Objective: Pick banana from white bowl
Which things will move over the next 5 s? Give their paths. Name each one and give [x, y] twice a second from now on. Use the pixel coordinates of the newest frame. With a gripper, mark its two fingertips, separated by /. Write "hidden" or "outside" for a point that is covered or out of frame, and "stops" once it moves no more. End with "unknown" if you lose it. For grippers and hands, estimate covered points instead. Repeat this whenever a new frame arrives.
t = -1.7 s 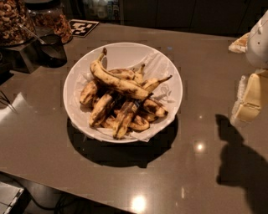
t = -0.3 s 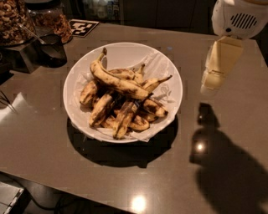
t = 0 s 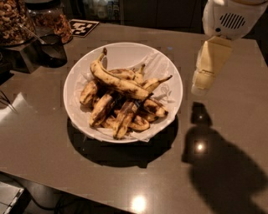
robot gripper with yellow fingers: [198, 92]/[210, 32] [192, 100]/[202, 38] [186, 107]/[195, 44] [176, 116]/[185, 52] [169, 130]/[178, 65] [143, 108]/[158, 50] [132, 98]/[152, 43] [128, 95]/[149, 42] [123, 96]/[143, 45] [121, 98]/[140, 50] [122, 101]/[141, 53]

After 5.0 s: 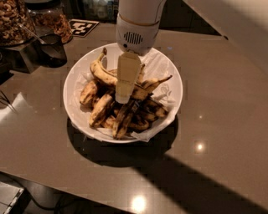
spotted yellow banana: [119, 81] [119, 81] [119, 81] [119, 81] [119, 81] [119, 80] [119, 80] [116, 70] [117, 71] [120, 66] [122, 64]
robot gripper with yellow fingers: [122, 101]/[141, 53] [123, 102]/[139, 55] [123, 101]/[138, 57] [121, 102]/[135, 59] [118, 105]/[131, 64] [119, 101]/[129, 69] [121, 96]/[127, 75] [125, 86]/[128, 71] [125, 86]/[129, 72] [130, 76]/[133, 63] [138, 71]/[137, 56]

